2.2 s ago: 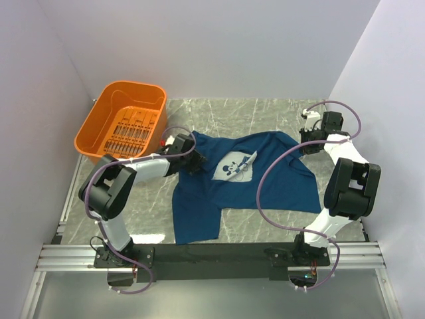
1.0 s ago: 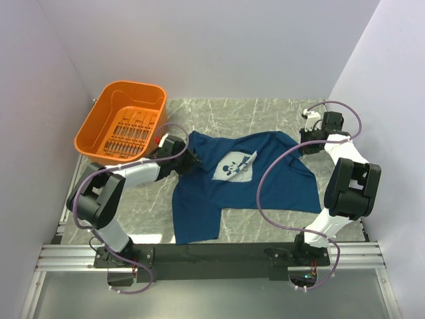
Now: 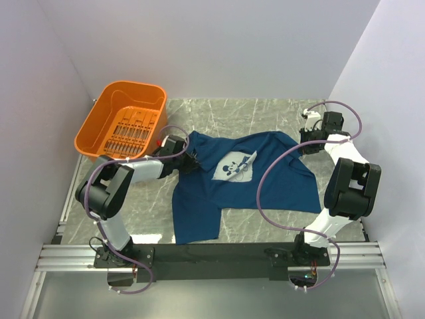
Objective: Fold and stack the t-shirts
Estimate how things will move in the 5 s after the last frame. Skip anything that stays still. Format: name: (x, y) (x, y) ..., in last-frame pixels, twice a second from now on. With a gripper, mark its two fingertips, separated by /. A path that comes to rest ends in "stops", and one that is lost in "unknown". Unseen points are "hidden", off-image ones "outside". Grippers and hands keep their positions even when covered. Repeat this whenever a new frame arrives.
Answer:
blue Mickey Mouse t-shirt: (239, 180) (239, 179) (240, 176) (245, 156) (239, 131) (233, 151) (248, 188) (235, 184) (237, 178) stops
robot's left gripper: (198, 165)/(200, 163) (201, 156)/(201, 156) (192, 129)/(192, 129) (171, 91)/(171, 91) (104, 64)/(104, 64) (70, 59)/(70, 59) (189, 99)/(189, 99) (201, 103)/(201, 103) (202, 97)/(202, 97) (200, 108)/(200, 108) (196, 115)/(196, 115)
robot's right gripper: (299, 151)/(299, 151) (299, 146)/(299, 146) (301, 130)/(301, 130) (331, 99)/(331, 99) (406, 70)/(406, 70) outside (321, 134)/(321, 134) (302, 135)/(302, 135) (311, 124)/(311, 124) (313, 124)/(313, 124) (313, 128)/(313, 128)

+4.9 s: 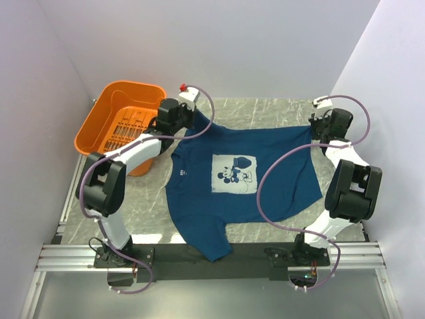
robot's left gripper: (196, 113)/(196, 113) (194, 118)/(194, 118) (192, 127)/(192, 127) (192, 131)/(192, 131) (195, 137)/(195, 137) (194, 139)/(194, 139) (195, 143)/(195, 143) (193, 143)/(193, 143) (192, 143)/(192, 143) (192, 143)/(192, 143) (185, 138)/(185, 138)
robot's right gripper: (313, 127)/(313, 127) (312, 130)/(312, 130) (313, 131)/(313, 131) (315, 132)/(315, 132) (314, 134)/(314, 134) (314, 136)/(314, 136) (314, 142)/(314, 142) (316, 136)/(316, 136) (314, 127)/(314, 127) (323, 128)/(323, 128) (314, 132)/(314, 132)

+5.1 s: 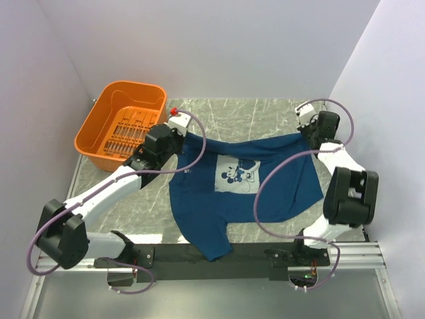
blue Mickey Mouse t-shirt: (239, 183) (236, 187) (236, 188) (236, 188) (237, 188) (239, 177) (229, 156) (239, 165) (241, 183) (244, 179) (247, 171)
robot's left gripper: (183, 134)/(183, 134) (185, 136)/(185, 136) (186, 138)/(186, 138) (187, 139)/(187, 139) (187, 140)/(187, 140) (177, 117)/(177, 117) (113, 92)/(113, 92) (119, 61)/(119, 61) (199, 103)/(199, 103) (203, 104)/(203, 104) (193, 101)/(193, 101)
robot's right gripper: (308, 134)/(308, 134) (278, 173)/(281, 168) (279, 170)/(286, 164) (277, 176)/(283, 173) (281, 169)/(281, 169) (321, 128)/(321, 128) (379, 97)/(379, 97) (383, 103)/(383, 103) (322, 142)/(322, 142) (316, 133)/(316, 133) (320, 122)/(320, 122)

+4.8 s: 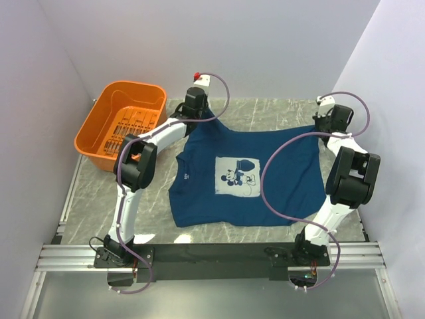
robot's left gripper: (198, 101)/(198, 101) (190, 102)/(190, 102) (190, 110)/(190, 110) (190, 115)/(190, 115) (191, 117)/(191, 117) (190, 123)/(190, 123) (190, 128)/(190, 128) (191, 134)/(191, 134) (188, 138)/(188, 138) (186, 139)/(186, 139) (187, 141)/(187, 141)
robot's right gripper: (319, 128)/(319, 128) (318, 122)/(318, 122) (314, 131)/(314, 131) (320, 129)/(320, 129) (314, 133)/(314, 133) (318, 133)/(318, 133) (320, 134)/(320, 134) (322, 139)/(322, 139) (321, 144)/(321, 144) (319, 150)/(319, 150) (319, 151)/(319, 151)

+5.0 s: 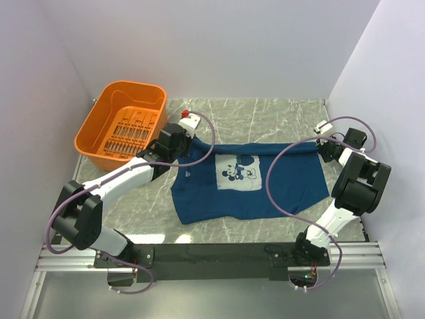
robot's left gripper: (188, 141)/(188, 141) (188, 147)/(188, 147) (178, 149)/(196, 158) (185, 143)/(203, 143) (184, 142)/(199, 138) (181, 146)/(194, 144) (174, 146)/(186, 144) (181, 143)/(182, 143) (178, 144)/(178, 144) (182, 137)/(182, 137) (180, 138)/(180, 138)
robot's right gripper: (319, 151)/(319, 151) (319, 151)/(319, 151) (318, 149)/(325, 144) (289, 166)/(294, 163) (286, 166)/(291, 165) (286, 166)/(292, 165) (287, 167)/(292, 166) (287, 167)/(292, 166) (288, 166)/(293, 165) (293, 153)/(297, 153) (294, 154)/(295, 154)

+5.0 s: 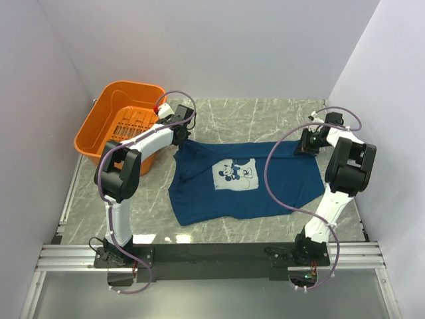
robot's left gripper: (180, 138)/(180, 138) (177, 137)/(179, 136) (173, 135)/(179, 130) (173, 138)/(183, 130) (182, 138)/(190, 135) (178, 143)/(178, 143) (174, 147)/(179, 145) (171, 153)/(178, 150) (170, 153)/(177, 151) (170, 151)/(177, 150) (166, 153)/(173, 154)
robot's right gripper: (294, 153)/(295, 154) (302, 152)/(303, 152) stops

